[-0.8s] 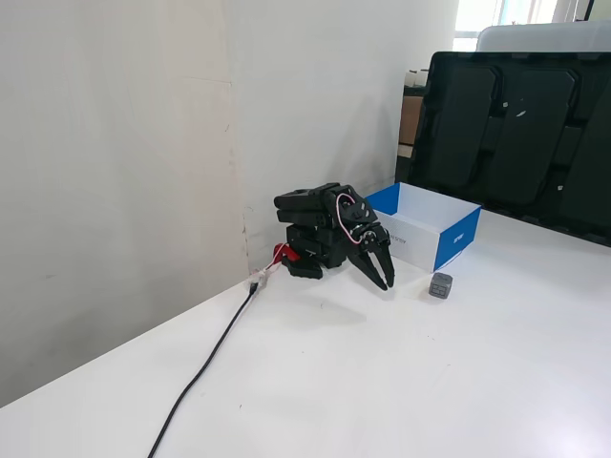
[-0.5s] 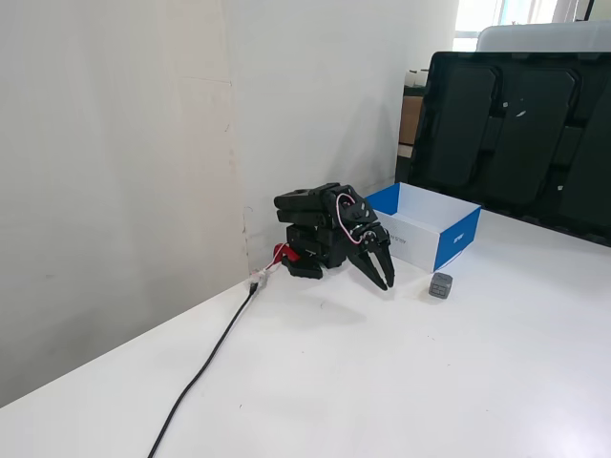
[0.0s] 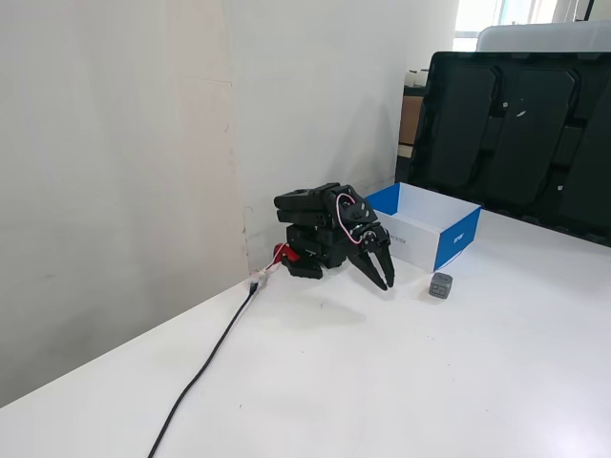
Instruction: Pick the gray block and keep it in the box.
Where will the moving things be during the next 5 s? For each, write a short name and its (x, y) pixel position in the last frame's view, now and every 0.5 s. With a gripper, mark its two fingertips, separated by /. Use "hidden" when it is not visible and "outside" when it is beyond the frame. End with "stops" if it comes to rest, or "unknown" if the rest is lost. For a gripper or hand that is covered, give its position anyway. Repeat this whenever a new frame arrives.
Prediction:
gray block: (440, 285) (440, 285) (440, 285) (440, 285) (440, 285) (441, 270) (443, 245) (445, 219) hidden hidden hidden
black robot gripper: (386, 290)/(390, 287) (389, 288)/(394, 284) (401, 253)/(406, 248) (412, 237)/(425, 230) (419, 252)/(449, 247) (424, 253)/(459, 250) (429, 238)/(459, 234) (434, 222)/(458, 219) (432, 218)/(452, 214) (429, 213)/(445, 209) (431, 237)/(439, 235)

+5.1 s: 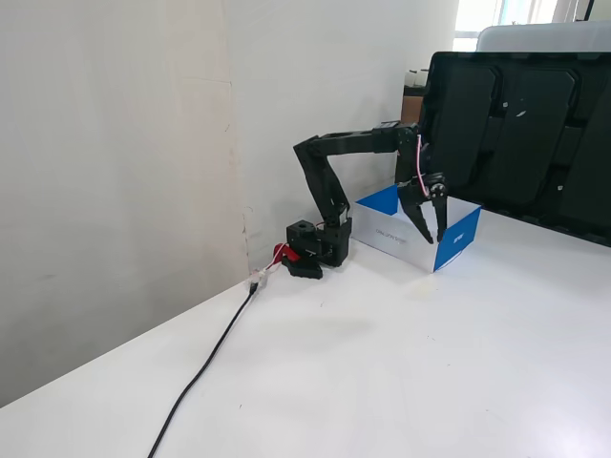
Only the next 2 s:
black robot gripper: (432, 243)/(439, 241) (419, 282)/(426, 281) (408, 285)/(414, 282) (396, 287)/(402, 284) (385, 289)/(390, 286)

